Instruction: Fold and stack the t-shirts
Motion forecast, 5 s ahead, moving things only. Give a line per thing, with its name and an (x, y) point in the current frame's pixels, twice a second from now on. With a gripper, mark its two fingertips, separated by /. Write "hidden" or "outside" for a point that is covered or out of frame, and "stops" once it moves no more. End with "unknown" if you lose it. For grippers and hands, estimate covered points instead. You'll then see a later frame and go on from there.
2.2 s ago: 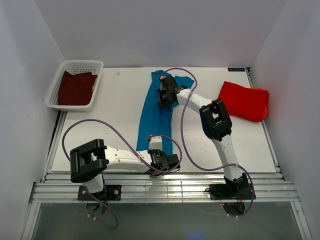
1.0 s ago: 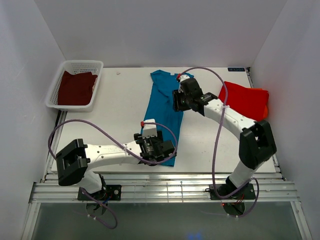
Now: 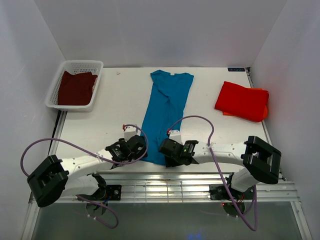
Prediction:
blue t-shirt: (165, 116) (165, 116) (165, 117) (167, 123) (170, 125) (170, 117) (170, 113) (170, 111) stops
robot's left gripper: (132, 152)/(145, 150) (136, 151)/(144, 150) (141, 154)/(141, 154) (149, 165)/(149, 165) (150, 162)/(150, 162) (151, 140)/(151, 140) (153, 117)/(153, 117) (155, 113)/(155, 113) (146, 96)/(157, 94) (164, 121)/(164, 121) (166, 125)/(166, 125)
robot's right gripper: (167, 162)/(175, 161) (171, 162)/(177, 162) (172, 162)/(172, 162) (178, 173)/(178, 173) (183, 167)/(183, 167) (183, 141)/(183, 141) (182, 121)/(182, 121) (185, 118)/(185, 118) (182, 109)/(189, 107) (170, 119)/(170, 119) (167, 126)/(167, 126)

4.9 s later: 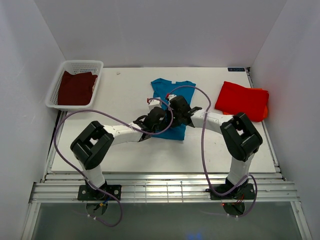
blue t-shirt: (170, 109) (170, 109) (170, 110) (171, 116) (172, 124) (172, 124) (172, 124) (172, 124) (172, 125) (175, 140) (173, 137)
robot's left gripper: (166, 123)/(166, 123) (166, 128)/(166, 128) (164, 134)/(164, 134) (168, 140)/(168, 140) (168, 148)/(170, 148) (147, 147)/(160, 147) (144, 152)/(156, 152) (148, 150)/(157, 150) (155, 151)/(155, 151) (154, 169)/(154, 169) (147, 158)/(147, 158)
robot's right gripper: (167, 125)/(167, 125) (167, 124)/(167, 124) (166, 115)/(166, 115) (174, 94)/(174, 94) (176, 123)/(186, 120) (179, 148)/(192, 146) (183, 151)/(194, 150) (184, 154)/(191, 153) (185, 154)/(185, 154) (181, 175)/(182, 175) (184, 163)/(184, 163)

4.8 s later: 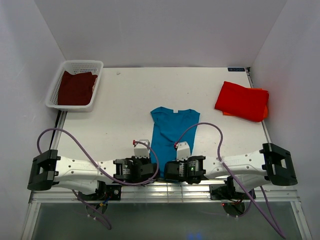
blue t-shirt: (173, 142) (173, 130) (175, 125) (175, 122) (175, 120) (175, 118) (175, 118) (175, 118) (175, 118) (174, 117) (173, 117)
robot's left gripper: (150, 166)/(150, 166) (149, 147)/(149, 147) (155, 129)/(155, 129) (158, 116)/(158, 116) (158, 113)/(158, 113) (152, 94)/(165, 91) (171, 115)/(181, 116) (170, 120)/(181, 120) (170, 121)/(181, 121) (170, 121)/(180, 120) (168, 120)/(178, 120)
robot's right gripper: (182, 173)/(183, 173) (186, 152)/(186, 152) (190, 134)/(190, 134) (192, 121)/(192, 121) (191, 116)/(192, 116) (191, 94)/(201, 94) (187, 114)/(202, 113) (193, 121)/(207, 122) (190, 120)/(201, 122) (181, 119)/(191, 121) (184, 120)/(185, 120)

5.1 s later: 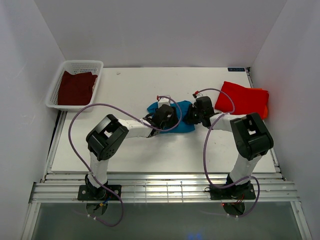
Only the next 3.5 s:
blue t-shirt: (173, 117) (185, 111) (204, 98) (224, 84) (232, 86) (237, 90) (239, 92) (242, 94)
robot's left gripper: (168, 121)/(178, 120) (164, 105)/(176, 105) (152, 116)/(163, 115) (149, 122)/(161, 121) (149, 126)/(160, 124) (149, 127)/(160, 126) (148, 130)/(159, 129) (148, 130)/(159, 129)
robot's right gripper: (184, 120)/(184, 120) (194, 112)/(195, 112) (215, 94)/(216, 94) (230, 76)/(231, 76) (245, 86)/(246, 86) (250, 92)/(250, 92) (253, 93)/(254, 93) (258, 94)/(260, 94)

